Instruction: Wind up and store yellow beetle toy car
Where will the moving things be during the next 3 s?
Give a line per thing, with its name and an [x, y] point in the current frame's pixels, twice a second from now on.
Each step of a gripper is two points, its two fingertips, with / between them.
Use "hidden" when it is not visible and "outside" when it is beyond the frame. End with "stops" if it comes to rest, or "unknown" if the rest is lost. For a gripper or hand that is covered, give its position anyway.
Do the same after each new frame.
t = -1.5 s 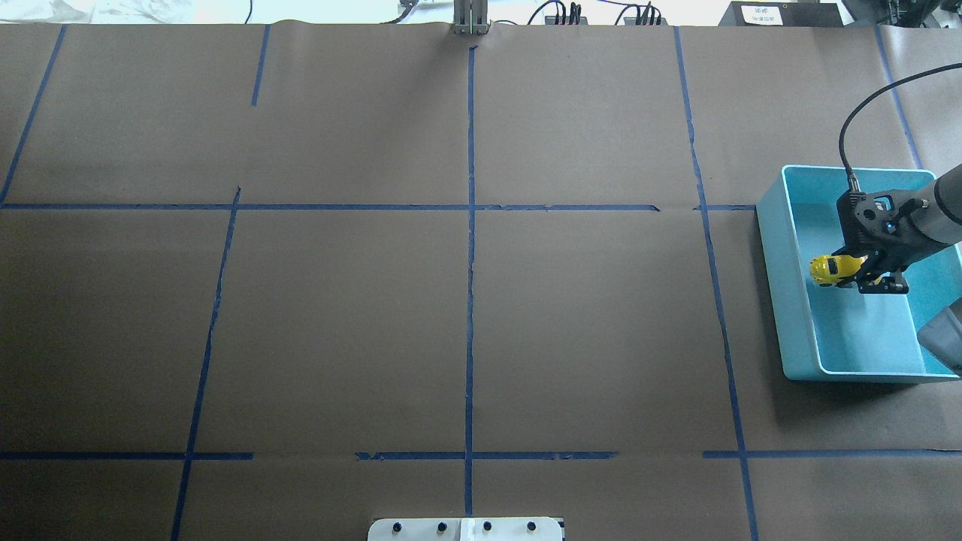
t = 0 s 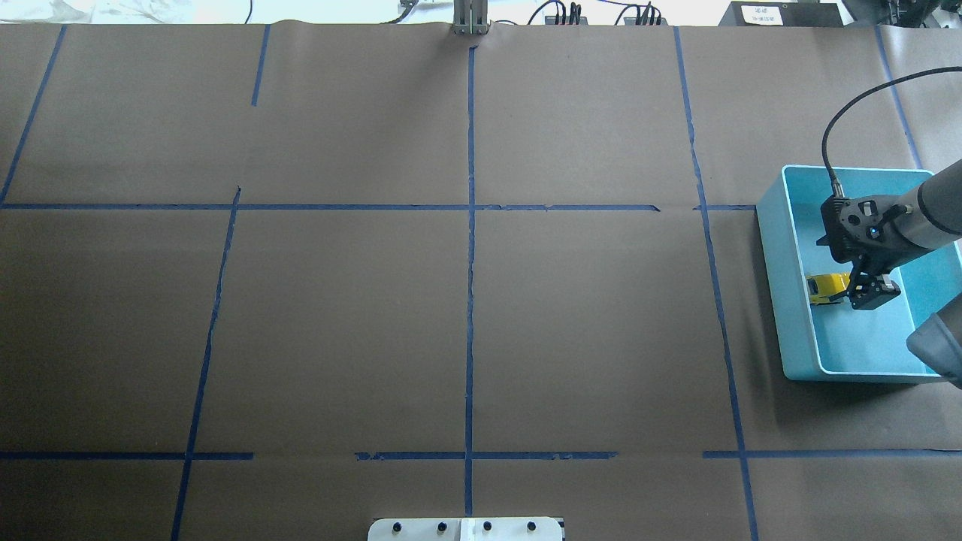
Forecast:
robot's right gripper: [841, 297]/[829, 244] [896, 258]/[892, 200] outside outside outside stops

